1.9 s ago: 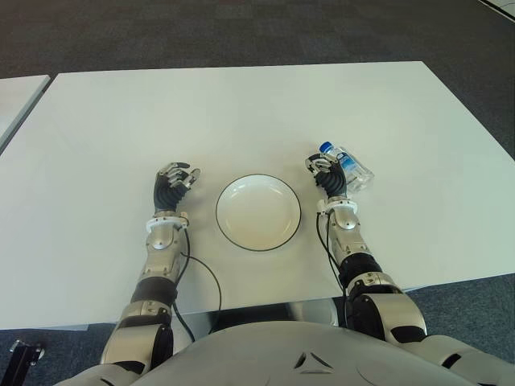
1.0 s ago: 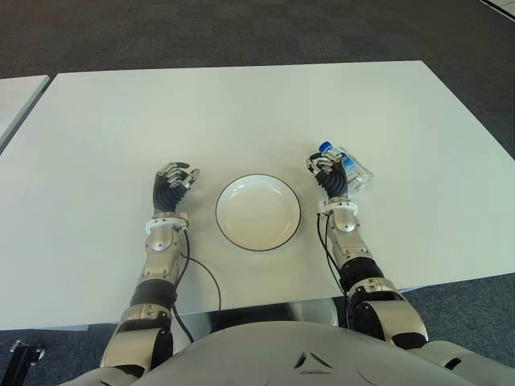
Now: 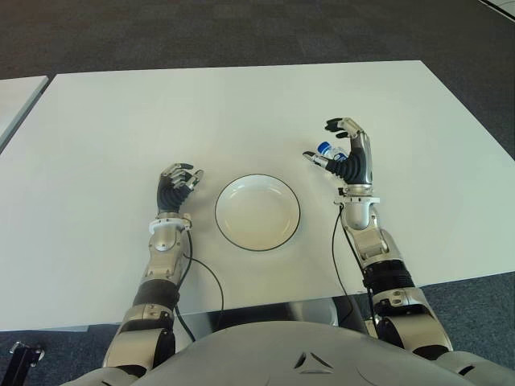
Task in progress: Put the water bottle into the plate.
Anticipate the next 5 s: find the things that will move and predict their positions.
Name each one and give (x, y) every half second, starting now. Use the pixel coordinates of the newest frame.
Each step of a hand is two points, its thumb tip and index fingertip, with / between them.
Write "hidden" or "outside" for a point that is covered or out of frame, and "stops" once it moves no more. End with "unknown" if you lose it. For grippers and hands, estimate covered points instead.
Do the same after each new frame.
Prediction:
clear water bottle with blue cap: (348, 166) (348, 166) (348, 166) (348, 166) (348, 166) (350, 167) (353, 169) (359, 169) (363, 170) stops
left robot hand: (201, 171)/(193, 166) (202, 171)/(194, 166) (201, 170)/(193, 166) (200, 170)/(192, 166) (196, 171)/(188, 167) (195, 171)/(187, 167) (194, 170)/(186, 166) (193, 170)/(185, 166) stops
right robot hand: (303, 154)/(325, 127) (313, 140)/(351, 101) (312, 145)/(347, 112) (307, 156)/(336, 133) (308, 163)/(335, 140) (317, 163)/(345, 141) (321, 165)/(351, 143) (326, 168)/(357, 147) (331, 169)/(363, 149) (334, 170)/(367, 149) (336, 170)/(369, 148)

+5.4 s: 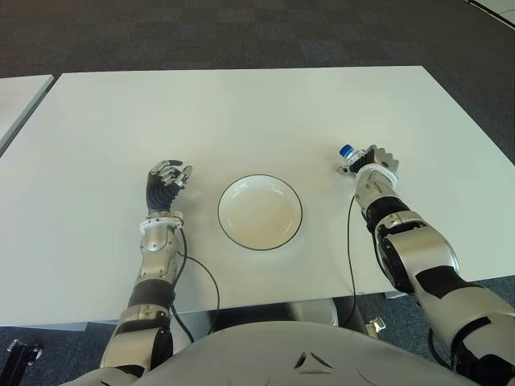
clear water bottle with blue cap: (367, 170) (360, 163) (350, 161) (328, 147) (294, 143) (274, 162) (268, 183) (263, 204) (262, 214) (262, 220) (261, 221)
right robot hand: (337, 170)/(370, 148) (331, 162)/(364, 143) (321, 161)/(353, 142) (296, 147)/(328, 121) (264, 154)/(287, 117) (252, 182)/(259, 138) (255, 208)/(252, 167) (257, 235)/(244, 196) (260, 244)/(238, 205) (259, 251)/(229, 205) (249, 246)/(223, 198)

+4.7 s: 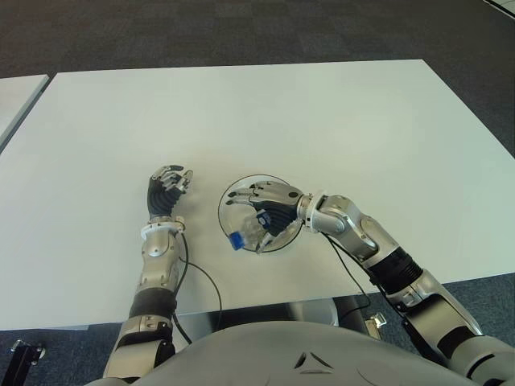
right robot hand: (257, 253)/(226, 203) (243, 241)/(220, 195) (239, 230)/(219, 178) (237, 223)/(225, 164) (246, 211)/(243, 149) (269, 191)/(284, 138) (296, 168)/(331, 127) (306, 164)/(347, 129) (311, 165)/(352, 135) (307, 168)/(343, 141) (307, 170)/(335, 148)

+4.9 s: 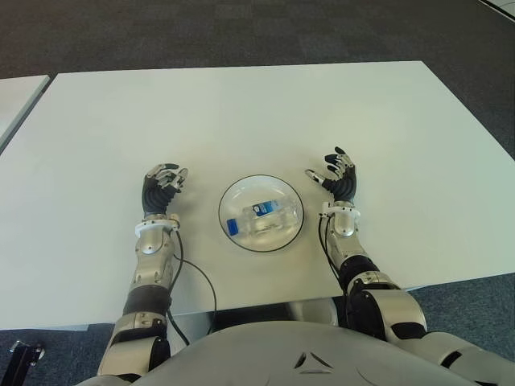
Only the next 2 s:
right robot hand: (306, 171)/(336, 148) (309, 165)/(334, 148) stops

